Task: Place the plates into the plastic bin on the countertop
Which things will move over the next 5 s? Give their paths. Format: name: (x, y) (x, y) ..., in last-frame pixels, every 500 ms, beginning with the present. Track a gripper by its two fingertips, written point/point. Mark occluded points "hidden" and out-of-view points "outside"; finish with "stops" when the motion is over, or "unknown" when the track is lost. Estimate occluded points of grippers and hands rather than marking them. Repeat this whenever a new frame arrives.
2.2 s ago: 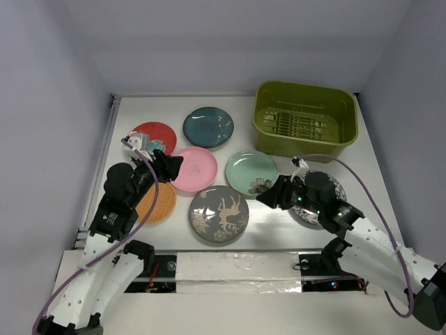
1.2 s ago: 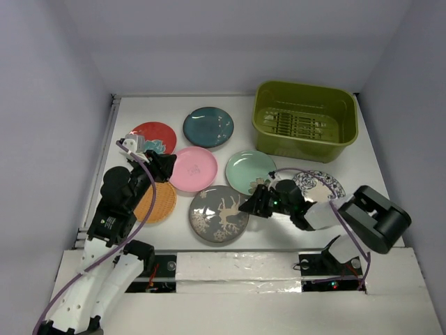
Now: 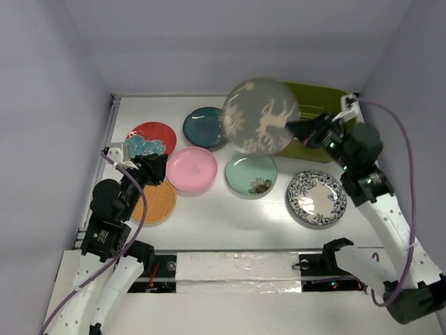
gray reindeer plate: (261, 117) (301, 99) (299, 120) (299, 128) stops
orange woven plate: (154, 201) (154, 201) (154, 201) (154, 201) (154, 201) (154, 201) (154, 200) (177, 185) (274, 124) (303, 119) (302, 127)
robot's left gripper: (158, 153)/(166, 153) (157, 154)/(166, 155) (157, 155)/(166, 155) (157, 155)/(166, 155) (158, 154)/(162, 154) (153, 155)/(156, 154) (154, 155)/(158, 155) (147, 156)/(152, 155) stops
robot's right gripper: (288, 122)/(288, 122) (323, 107)/(323, 107) (316, 124)/(316, 124) (317, 120)/(330, 130) (268, 118)/(268, 118) (185, 200)/(194, 199) (168, 201)/(173, 203) (182, 187)/(182, 187) (307, 106)/(307, 106) (313, 125)/(314, 125) (315, 117)/(328, 126)

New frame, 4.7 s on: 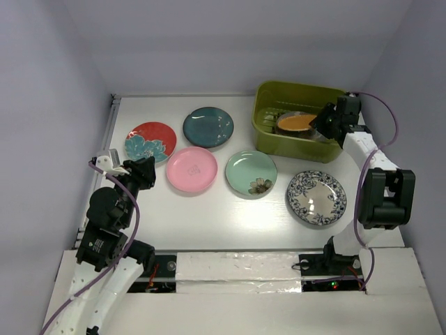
orange woven plate: (299, 123) (304, 131) (304, 131) (304, 131) (304, 131) (304, 131) (304, 131) stops
pink plate: (192, 169) (192, 169) (192, 169) (192, 169) (209, 160) (290, 87) (290, 111) (296, 119) (300, 122) (303, 124) (304, 125)
mint green flower plate: (251, 173) (251, 173) (251, 173) (251, 173) (251, 173) (251, 173) (251, 173) (251, 173) (252, 173) (244, 180) (234, 187)
robot's left gripper: (146, 157)/(153, 156) (149, 157)/(154, 156) (149, 157)/(151, 157) (149, 158)/(151, 158) (144, 158)/(154, 156) (183, 164)/(192, 162) (210, 184)/(223, 184) (222, 180)/(235, 179) (228, 174)/(236, 172) (224, 180)/(225, 180) (210, 182)/(211, 182)
robot's right gripper: (310, 123)/(317, 128) (320, 120)/(320, 120) (223, 181)/(229, 183) (209, 181)/(212, 182) (234, 170)/(234, 170) (313, 99)/(313, 99) (313, 121)/(313, 121) (312, 123)/(324, 130) (307, 122)/(314, 125) (260, 173)/(273, 175) (254, 181)/(268, 185)

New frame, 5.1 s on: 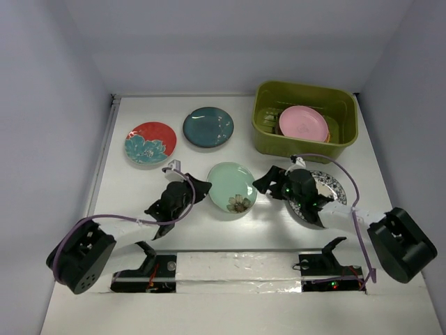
mint green flower plate: (232, 188) (231, 188) (238, 174) (284, 118) (300, 117) (299, 122) (301, 126) (308, 128) stops
white plate with blue floral rim: (316, 198) (316, 198) (316, 198) (316, 198) (316, 198) (316, 198) (317, 198) (317, 200) (259, 196) (242, 186) (243, 184)
robot's left gripper: (209, 183)/(210, 182) (206, 182)/(207, 182) (203, 180)/(206, 178) (223, 188)/(227, 187) (257, 190)/(271, 191) (278, 193)/(294, 197) (287, 192)/(299, 195) (290, 193)/(292, 193) (236, 187)/(237, 187) (216, 180)/(217, 179) (216, 179)/(217, 179)
robot's right gripper: (253, 182)/(267, 186) (245, 185)/(255, 188) (253, 178)/(253, 178) (310, 107)/(310, 107) (319, 119)/(319, 119) (315, 122)/(317, 124) (314, 109)/(330, 122) (321, 120)/(322, 121) (285, 164)/(296, 168) (265, 187)/(277, 190) (266, 182)/(266, 182)

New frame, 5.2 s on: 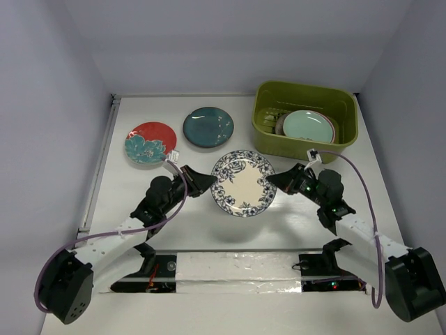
white plate with blue floral rim: (243, 184) (247, 177) (265, 140) (298, 111) (301, 121) (302, 125) (307, 126) stops
dark teal plate: (208, 127) (208, 127) (208, 127) (208, 127) (208, 127) (208, 127) (208, 127) (209, 134) (208, 159) (220, 174) (236, 177)
robot's left gripper: (215, 177)/(216, 176) (216, 177)/(217, 177) (199, 148)/(209, 143) (186, 149)/(197, 141) (192, 150)/(202, 142) (195, 146)/(202, 140) (196, 145)/(200, 141) (197, 142)/(198, 141) (191, 171)/(192, 170) (198, 184)/(199, 183) (201, 188)/(204, 186)
robot's right gripper: (266, 178)/(266, 178) (262, 178)/(262, 178) (290, 113)/(291, 113) (316, 114)/(316, 115) (318, 122)/(318, 123) (314, 119)/(326, 134) (326, 108)/(339, 123) (316, 141)/(317, 142) (255, 180)/(265, 183) (243, 177)/(254, 183) (246, 173)/(247, 174)

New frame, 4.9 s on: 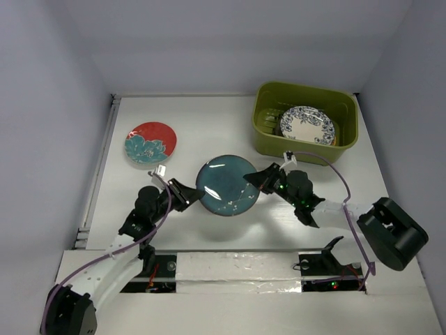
dark teal plate: (228, 186) (286, 120) (305, 118) (303, 124) (304, 131) stops
red plate with teal flower: (151, 143) (151, 143) (151, 143) (151, 143) (151, 143) (151, 142) (154, 139) (170, 152) (191, 170) (209, 170) (251, 147)
robot's left gripper: (202, 191)/(203, 190) (182, 159)/(192, 152) (160, 162)/(168, 152) (143, 178)/(149, 163) (143, 173)/(146, 159) (142, 166)/(145, 155) (144, 153)/(144, 151) (156, 167)/(156, 165) (170, 181)/(171, 180) (180, 185)/(181, 184) (171, 173)/(183, 170)
robot's right gripper: (245, 175)/(245, 175) (303, 118)/(303, 119) (322, 119)/(322, 120) (316, 112)/(328, 128) (322, 127)/(331, 138) (325, 121)/(339, 136) (320, 118)/(331, 126) (244, 167)/(252, 168) (221, 176)/(235, 180) (221, 174)/(222, 174) (280, 143)/(280, 143)

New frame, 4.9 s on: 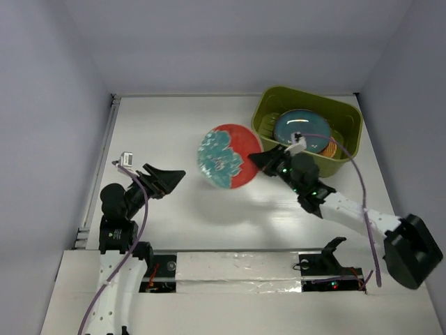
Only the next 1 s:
red plate with teal flower: (230, 156) (307, 121) (305, 130)
robot's right gripper: (250, 154)/(251, 154) (322, 127)/(322, 128) (319, 126)/(327, 137)

